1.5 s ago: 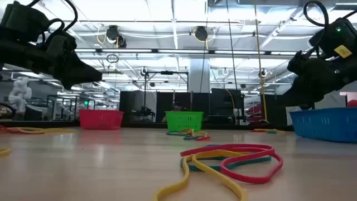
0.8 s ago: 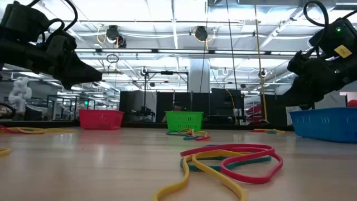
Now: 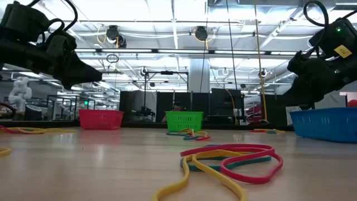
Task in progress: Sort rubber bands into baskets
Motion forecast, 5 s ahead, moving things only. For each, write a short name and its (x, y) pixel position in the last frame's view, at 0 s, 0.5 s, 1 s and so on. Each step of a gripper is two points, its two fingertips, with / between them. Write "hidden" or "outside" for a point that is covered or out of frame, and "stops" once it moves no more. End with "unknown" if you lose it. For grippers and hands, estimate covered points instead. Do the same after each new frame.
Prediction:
robot's left gripper: (101, 80)/(101, 77) (101, 80)/(101, 77) (101, 80)/(101, 77) (101, 80)/(101, 77) (101, 80)/(101, 77) (102, 78)/(102, 75) (103, 73)/(104, 68) (107, 51)/(107, 47) (109, 37)/(107, 31) (117, 7)/outside (119, 10)/(111, 4)
robot's right gripper: (272, 106)/(272, 106) (272, 106)/(272, 106) (272, 106)/(272, 106) (272, 106)/(272, 106) (272, 106)/(272, 106) (272, 106)/(272, 106) (265, 90)/(265, 90) (246, 39)/(246, 39) outside outside (201, 55)/(201, 55)

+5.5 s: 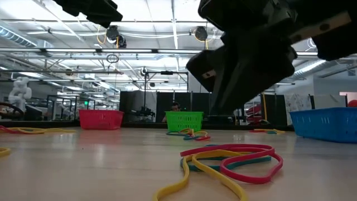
red rubber band: (238, 161) (238, 161) (240, 161) (234, 149) (195, 36) (275, 75) (314, 94) (329, 98) (341, 99) (335, 100) hidden
robot's left gripper: (121, 18)/(113, 13) (120, 21)/(112, 16) (119, 22)/(111, 16) (119, 22)/(111, 17) (118, 23)/(110, 18) (118, 63)/(115, 63) (119, 69)/(118, 69) (120, 69)/(118, 69) (121, 68)/(119, 67) (124, 59)/(125, 59) (125, 44)/(125, 40)
robot's right gripper: (225, 108)/(219, 110) (242, 131)/(218, 132) (240, 148)/(224, 147) (208, 106)/(207, 106) outside (275, 47)/(275, 47) (320, 67)/(320, 67) outside (344, 86)/(344, 86) (336, 88)/(336, 88) (340, 99)/(341, 97)

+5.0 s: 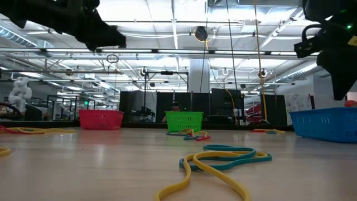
red rubber band: (258, 131) (258, 131) (258, 131) (258, 131) (258, 131) (258, 131) (258, 131) (255, 121) (247, 101) (252, 90) (283, 94)
robot's left gripper: (125, 44)/(125, 40) (127, 53)/(127, 50) (127, 52)/(126, 49) (126, 52)/(125, 48) (126, 53)/(125, 49) (125, 55)/(124, 52) (125, 56)/(124, 52) (125, 55)/(124, 52) (126, 52)/(126, 49) (130, 37)/(129, 31) (128, 33)/(127, 27)
robot's right gripper: (340, 99)/(341, 97) (307, 77)/(308, 77) (263, 78)/(263, 78) (245, 103)/(246, 104) (245, 129)/(249, 128) (248, 133)/(253, 133) (252, 138)/(253, 138) (246, 113)/(246, 113) (241, 78)/(241, 78) (249, 63)/(249, 63) (292, 49)/(292, 49)

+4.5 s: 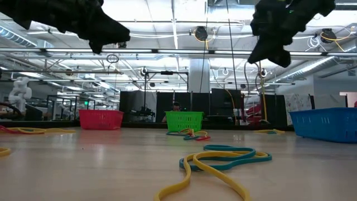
red rubber band: (252, 90) (283, 94) (314, 98) (345, 102) (346, 103) hidden hidden hidden hidden hidden hidden
robot's left gripper: (130, 37)/(129, 31) (128, 33)/(127, 27) (127, 36)/(125, 31) (127, 36)/(125, 31) (127, 35)/(125, 30) (118, 45)/(115, 40) (92, 56)/(85, 50) (88, 39)/(77, 31) (93, 42)/(83, 35) stops
robot's right gripper: (249, 63)/(249, 63) (292, 49)/(292, 49) (327, 72)/(327, 72) (345, 93)/(345, 93) (342, 96)/(342, 96) (344, 97)/(346, 96) (344, 93)/(344, 93) (281, 47)/(281, 53) (311, 28)/(295, 44) outside outside

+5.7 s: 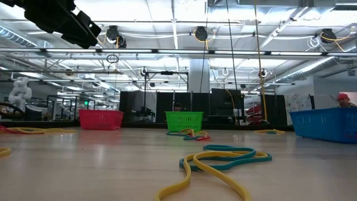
red rubber band: hidden hidden hidden (350, 82) (310, 56) (302, 79) (303, 84) (304, 83) (321, 85) (338, 97) (336, 108)
teal rubber band: hidden hidden hidden (354, 145) (334, 148) stops
robot's right gripper: outside outside outside (351, 57)/(351, 57) (301, 17)/(301, 17) (315, 51)/(315, 51) (311, 56)/(311, 56) (303, 51)/(303, 51) (308, 54)/(308, 54) (344, 86)/(344, 86) (326, 101)/(326, 101)

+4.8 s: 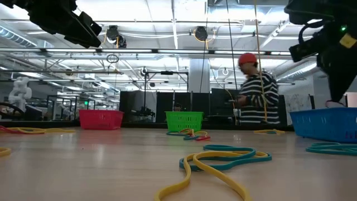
robot's left gripper: (99, 44)/(90, 39) (99, 44)/(90, 39) (102, 37)/(94, 31) (100, 36)/(90, 29) (36, 45)/(15, 31) outside outside outside outside (74, 25)/(74, 25) (114, 14)/(114, 14)
robot's right gripper: (336, 101)/(336, 101) (328, 103)/(328, 102) (284, 71)/(285, 74) (204, 11)/(203, 20) (153, 38)/(152, 44) (150, 34)/(149, 41) (152, 39)/(151, 46) (152, 40)/(152, 47) (149, 32)/(149, 39) outside outside/(138, 24)

